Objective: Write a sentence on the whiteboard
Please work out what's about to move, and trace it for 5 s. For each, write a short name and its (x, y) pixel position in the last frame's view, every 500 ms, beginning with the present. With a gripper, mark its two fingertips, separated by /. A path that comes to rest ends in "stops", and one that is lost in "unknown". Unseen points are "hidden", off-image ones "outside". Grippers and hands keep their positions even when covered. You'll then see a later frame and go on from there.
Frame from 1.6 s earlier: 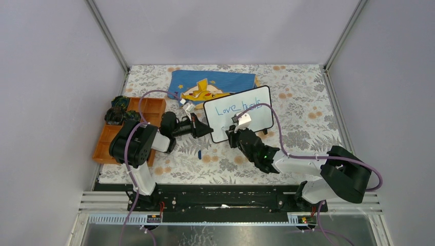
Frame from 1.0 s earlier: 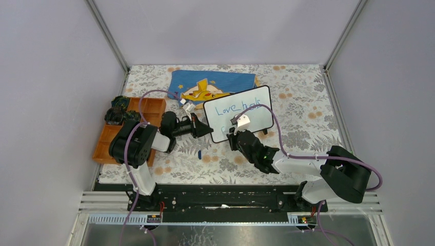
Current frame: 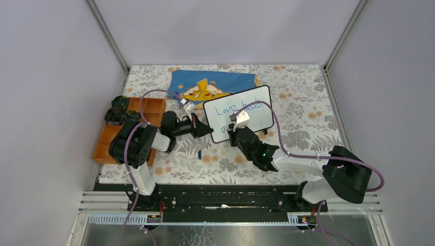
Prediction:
white marker pen: (231, 132) (232, 134) (233, 135) (236, 129) (235, 128) (235, 127) (235, 126) (236, 129) (237, 132) (238, 127) (238, 124)
robot's right gripper: (229, 129)/(230, 128) (229, 129)/(231, 129) (231, 132)/(233, 131) (235, 126)/(236, 125) (232, 125)/(233, 124) (233, 125)/(234, 124) (233, 124)/(235, 124) (233, 127)/(235, 126) (236, 131)/(237, 130) (236, 125)/(238, 125) (236, 121)/(238, 121)

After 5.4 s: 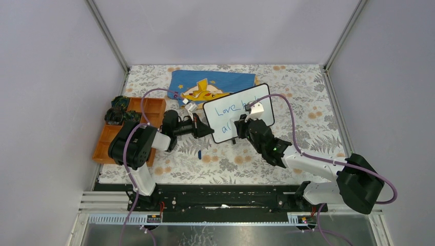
white marker pen: (239, 123) (238, 124) (238, 125) (239, 129) (240, 131) (244, 130) (245, 132) stops
robot's right gripper: (236, 122)/(238, 121) (236, 123)/(237, 122) (236, 123)/(237, 123) (237, 127)/(239, 127) (239, 129)/(240, 129) (243, 128)/(244, 128) (248, 125)/(250, 124) (243, 130)/(244, 130) stops

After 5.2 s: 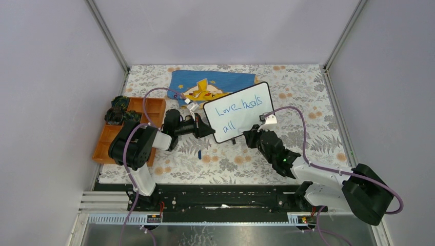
white marker pen: (247, 134) (247, 134) (247, 133) (247, 133) (246, 133) (253, 135) (259, 139) (262, 140) (264, 141) (277, 132) (277, 136)
robot's left gripper: (215, 129)/(215, 129) (215, 129)/(215, 130) (215, 130)/(215, 130) (215, 130)/(215, 130) (215, 129)/(215, 129) (215, 129)/(215, 130) (215, 130)/(215, 130) (213, 133)/(216, 135) (200, 126)/(211, 132) (169, 115)/(183, 107) (190, 149)/(203, 146)
robot's right gripper: (245, 131)/(246, 131) (245, 131)/(246, 131) (245, 131)/(247, 131) (245, 130)/(246, 130) (244, 131)/(245, 131) (252, 132)/(254, 132) (258, 138)/(259, 138) (260, 138)/(261, 137) (262, 138)/(263, 137) (277, 129)/(278, 129) (276, 134)/(278, 134)

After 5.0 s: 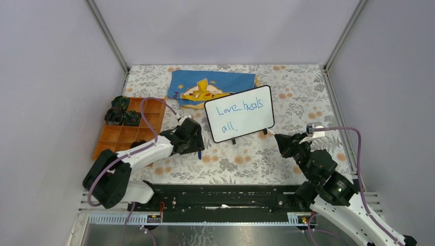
white marker pen: (277, 137) (277, 137) (277, 137) (277, 137) (277, 137) (277, 137) (277, 137) (277, 137) (277, 137) (272, 123) (261, 98)
blue marker cap: (200, 155) (200, 155) (200, 155) (200, 155) (200, 156) (200, 156) (200, 156) (200, 156) hidden hidden (198, 107)
robot's left gripper: (191, 150)/(203, 148) (199, 151)/(207, 150) (198, 151)/(204, 151) (200, 152)/(202, 152) (198, 154)/(203, 153) (198, 156)/(202, 155) (198, 156)/(203, 156) (199, 155)/(203, 155) (200, 156)/(201, 155) (198, 136)/(200, 136) (195, 105)/(196, 105)
robot's right gripper: (276, 134)/(278, 134) (276, 135)/(278, 134) (276, 135)/(278, 134) (276, 135)/(278, 134) (276, 135)/(278, 134) (276, 135)/(278, 134) (277, 134)/(278, 134) (277, 134)/(278, 134) (276, 134)/(278, 134) (276, 128)/(278, 128) (260, 95)/(262, 95)

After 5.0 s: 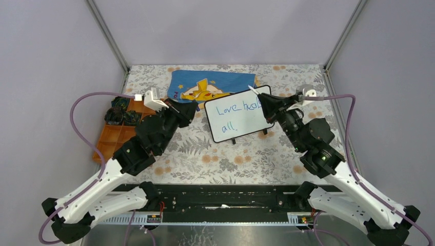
white marker pen: (260, 97) (245, 101) (256, 115) (260, 122) (245, 125) (245, 125) (261, 121) (252, 124) (236, 130) (227, 132) (222, 132)
blue marker cap: (198, 107) (200, 95) (199, 103) (193, 112) (195, 113) (195, 113) (196, 113) (196, 113) (195, 113) (188, 111) (189, 112)
robot's left gripper: (196, 104)/(197, 103) (200, 91)/(201, 91) (197, 100)/(197, 100) (194, 110)/(194, 110) (195, 111)/(196, 111) (195, 111)/(195, 111) (196, 110)/(196, 110) (196, 110)/(196, 110) (196, 111)/(196, 111) (188, 108)/(188, 108) (189, 109)/(189, 109)
robot's right gripper: (260, 94)/(261, 93) (245, 100)/(247, 99) (256, 114)/(258, 113) (263, 119)/(265, 119) (250, 119)/(252, 118) (246, 122)/(248, 121) (259, 119)/(261, 118) (252, 122)/(253, 121) (235, 128)/(236, 127) (226, 130)/(228, 129) (220, 130)/(222, 129)

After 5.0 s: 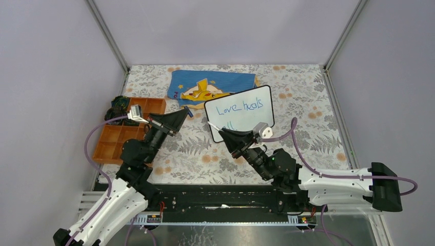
white marker pen: (222, 132) (216, 131) (212, 131) (209, 130) (206, 129) (205, 128) (204, 128) (204, 128) stops
robot's right gripper: (220, 130)/(222, 129) (216, 129)/(217, 127) (211, 128)/(212, 127) (206, 128)/(208, 127) (204, 127)/(205, 125) (203, 125)/(204, 124) (202, 125)/(204, 124) stops

